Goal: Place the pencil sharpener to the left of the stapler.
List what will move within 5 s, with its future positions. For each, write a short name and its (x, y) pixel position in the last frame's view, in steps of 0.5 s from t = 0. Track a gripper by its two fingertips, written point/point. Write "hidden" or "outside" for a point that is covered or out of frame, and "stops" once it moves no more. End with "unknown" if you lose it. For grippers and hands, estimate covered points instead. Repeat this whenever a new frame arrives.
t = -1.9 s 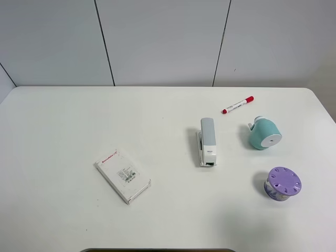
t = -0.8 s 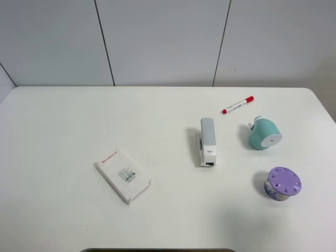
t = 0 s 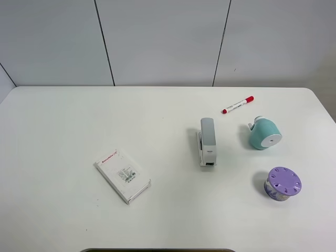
black robot gripper: outside (318, 88)/(335, 87) (310, 92)/(335, 90) (297, 102)/(335, 100) (281, 114)/(328, 112) (267, 121)/(309, 120) (257, 128)/(295, 128) (249, 136)/(284, 136) (247, 140)/(280, 139) (247, 142)/(278, 140) (248, 143)/(277, 141)

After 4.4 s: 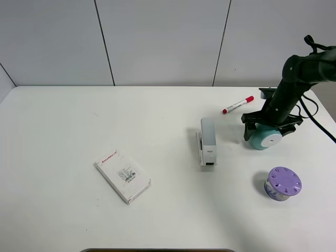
teal pencil sharpener: (265, 133) (264, 134) (264, 135) (265, 133) (271, 116) (266, 102) (235, 74) (191, 86) (168, 120) (165, 138) (165, 141)
black robot gripper: (246, 141)/(278, 140) (248, 142)/(277, 141) (249, 143)/(277, 141) (250, 141)/(278, 139) (256, 124)/(286, 122) (249, 111)/(282, 107) (218, 84)/(252, 77) (176, 99)/(205, 89) (155, 134)/(180, 122) (155, 152)/(176, 139) (154, 156)/(175, 142)

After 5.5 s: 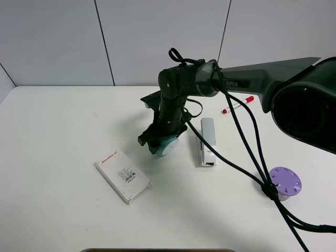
black robot gripper: (153, 154)/(173, 141) (152, 154)/(173, 140) (147, 155)/(175, 139) (143, 139)/(172, 124) (137, 118)/(169, 105) (139, 81)/(175, 67) outside outside outside outside outside

